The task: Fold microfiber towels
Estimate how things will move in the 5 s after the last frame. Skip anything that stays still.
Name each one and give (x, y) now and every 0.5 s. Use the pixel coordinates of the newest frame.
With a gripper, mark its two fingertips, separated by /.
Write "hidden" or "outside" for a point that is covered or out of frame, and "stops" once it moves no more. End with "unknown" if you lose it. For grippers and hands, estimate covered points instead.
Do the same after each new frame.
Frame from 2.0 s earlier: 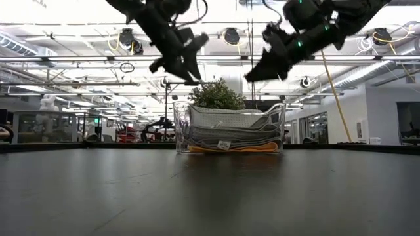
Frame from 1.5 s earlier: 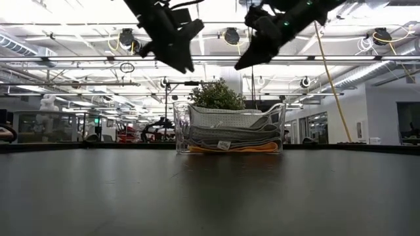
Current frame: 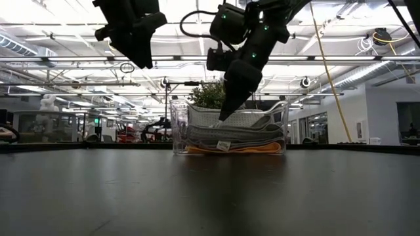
robot's left gripper: (145, 69)/(152, 69) (145, 69)/(152, 69) (145, 69)/(152, 69) (144, 65)/(151, 65) (48, 64)/(59, 64) outside outside outside outside outside (61, 166)/(62, 166)
robot's right gripper: (223, 119)/(223, 119) (224, 116)/(224, 116) (230, 136)/(230, 136) (221, 94)/(221, 94) (227, 33)/(227, 33) (227, 31)/(227, 31) (227, 30)/(227, 30) (227, 30)/(227, 30) (227, 28)/(227, 28) (227, 27)/(227, 27) (232, 15)/(232, 15)

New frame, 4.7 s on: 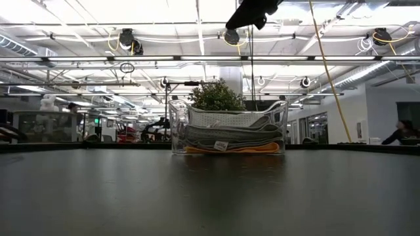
pink microfiber towel: hidden (92, 155) (110, 153) (123, 159) (125, 162) (125, 164) (126, 165) (128, 167) (144, 171) (163, 174) (183, 178)
robot's left gripper: outside (137, 141)/(138, 140) (187, 114)/(187, 113) (204, 96)/(206, 90) (185, 116)/(190, 105) (114, 153)/(123, 144) (125, 153)/(134, 144) (128, 152)/(137, 145) (127, 152)/(136, 144) (74, 165)/(78, 162) (86, 163)/(93, 157)
robot's right gripper: (227, 26)/(227, 26) (234, 10)/(234, 10) (235, 9)/(235, 9) (235, 9)/(235, 9) (242, 24)/(242, 24) (271, 67)/(271, 67) (262, 87)/(262, 87) (263, 164)/(263, 164) (369, 173)/(369, 173) (308, 89)/(308, 89) (295, 102)/(294, 104)

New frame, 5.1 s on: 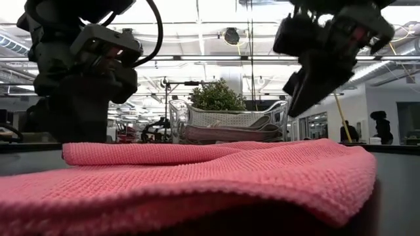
pink microfiber towel: (187, 178) (187, 178) (185, 178) (182, 178) (181, 178) (182, 178) (189, 156) (203, 104) (217, 51) (214, 64) (203, 45)
robot's left gripper: (89, 164)/(100, 155) (91, 165)/(108, 151) (93, 164)/(111, 150) (93, 164)/(111, 150) (89, 165)/(109, 150) (57, 167)/(74, 151) (111, 141)/(112, 140) (170, 49)/(170, 49) outside outside outside
robot's right gripper: (293, 110)/(291, 113) (290, 152)/(284, 153) (290, 147)/(283, 148) (291, 176)/(284, 174) (285, 171)/(285, 171) (282, 170)/(282, 170) (278, 153)/(278, 153) (270, 48)/(270, 48) outside (292, 10)/(292, 10) (284, 13)/(284, 13)

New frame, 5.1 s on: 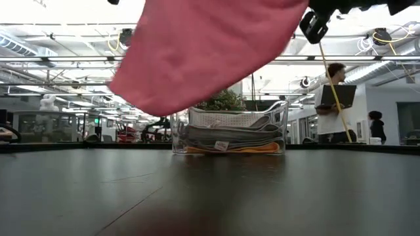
pink microfiber towel: (201, 39) (199, 47) (230, 45) (240, 71) (237, 84) (234, 92) (235, 92) (236, 85) (237, 90) (237, 99) (241, 118)
robot's left gripper: outside outside outside outside outside (171, 21)/(172, 21) (168, 11)/(168, 11) (176, 14)/(176, 14) (162, 43)/(162, 43) (136, 22)/(136, 21) (105, 93)/(105, 93)
robot's right gripper: outside (277, 18)/(277, 18) outside outside (285, 8)/(285, 8) (292, 38)/(292, 38) (299, 26)/(299, 26) (290, 12)/(290, 12) (300, 41)/(300, 41) (330, 43)/(330, 43) (350, 57)/(350, 57)

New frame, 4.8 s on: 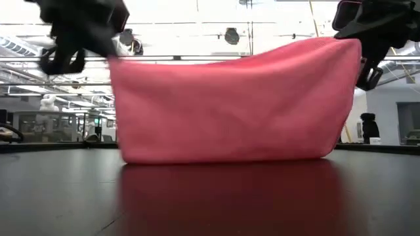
pink microfiber towel: (236, 109) (248, 131) (248, 142) (245, 146) (247, 149) stops
robot's left gripper: (120, 59)/(120, 59) (127, 97)/(127, 97) (140, 118)/(141, 118) (148, 122)/(149, 122) (146, 124)/(153, 120) (162, 113)/(169, 106) (173, 100)/(174, 99) (177, 97)/(177, 97) (189, 129)/(190, 129) (170, 145)/(170, 145) (136, 159)/(136, 159)
robot's right gripper: (336, 38)/(336, 38) (373, 86)/(373, 86) (334, 129)/(334, 129) (313, 131)/(313, 131) (309, 131)/(310, 132) (297, 114)/(298, 120) (277, 57)/(277, 58) (295, 66)/(295, 66) (321, 117)/(321, 117) (331, 156)/(331, 156) (346, 158)/(346, 158)

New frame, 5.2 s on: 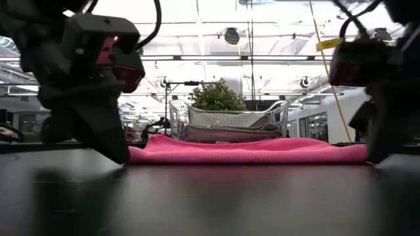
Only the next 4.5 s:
pink microfiber towel: (248, 151) (248, 151) (248, 151) (248, 151) (254, 153) (264, 156) stops
robot's left gripper: (125, 160)/(125, 160) (179, 104)/(179, 104) (175, 131)/(175, 131) (168, 160)/(168, 160) (164, 167)/(165, 167) (152, 169)/(152, 168) (181, 144)/(182, 143) (207, 85)/(208, 84) (201, 90)/(202, 87) (200, 91)/(202, 89)
robot's right gripper: (370, 160)/(370, 160) (344, 121)/(344, 121) (297, 130)/(297, 130) (301, 142)/(301, 142) (318, 156)/(318, 156) (359, 159)/(359, 159) (320, 103)/(320, 103) (292, 74)/(292, 76) (314, 119)/(312, 126) (324, 128)/(321, 136)

